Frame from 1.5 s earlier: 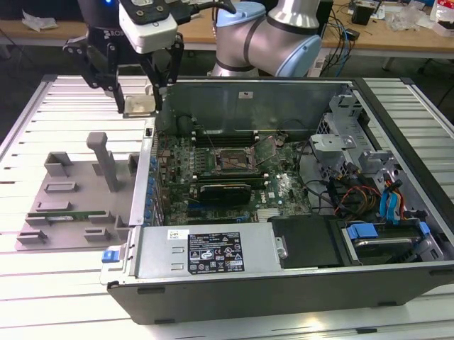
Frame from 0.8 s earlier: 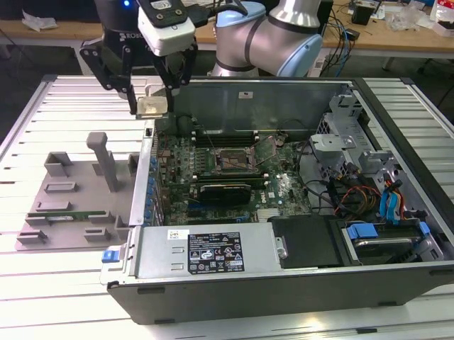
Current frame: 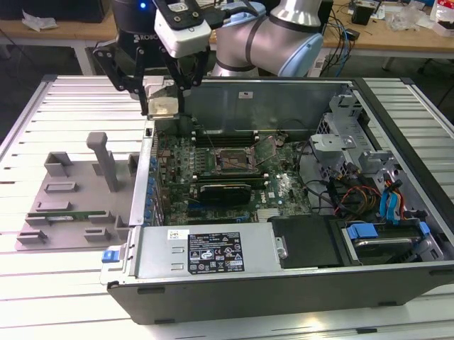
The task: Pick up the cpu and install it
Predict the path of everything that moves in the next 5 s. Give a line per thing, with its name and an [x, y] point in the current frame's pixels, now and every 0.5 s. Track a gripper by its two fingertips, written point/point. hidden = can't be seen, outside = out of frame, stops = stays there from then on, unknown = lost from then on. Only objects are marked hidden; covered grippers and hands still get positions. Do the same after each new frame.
square silver CPU: [163, 108] [172, 110] [181, 111] [190, 113] [199, 114] [203, 115] [207, 117] [211, 118] [215, 120] [220, 121] [226, 121]
gripper: [181, 128]/[151, 130] [187, 128]/[157, 131] [197, 129]/[168, 132] [205, 130]/[177, 132] [212, 131]/[185, 134] [216, 133]/[189, 135] [219, 134]/[192, 136] [224, 136]/[197, 138] [229, 137]/[202, 139] [237, 137]/[211, 140] [242, 137]/[216, 140]

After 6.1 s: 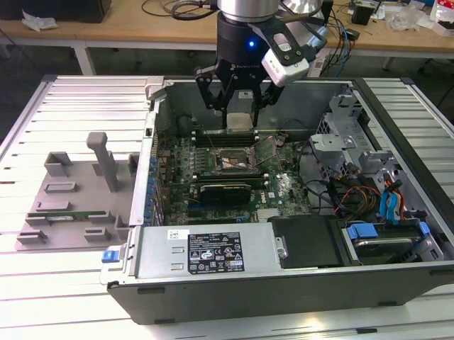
square silver CPU: [239, 123] [241, 124] [241, 127] [241, 132] [240, 135] stops
gripper: [251, 137]/[226, 139] [252, 137]/[228, 139] [252, 140]/[228, 142] [251, 144]/[228, 147] [251, 147]/[228, 150] stops

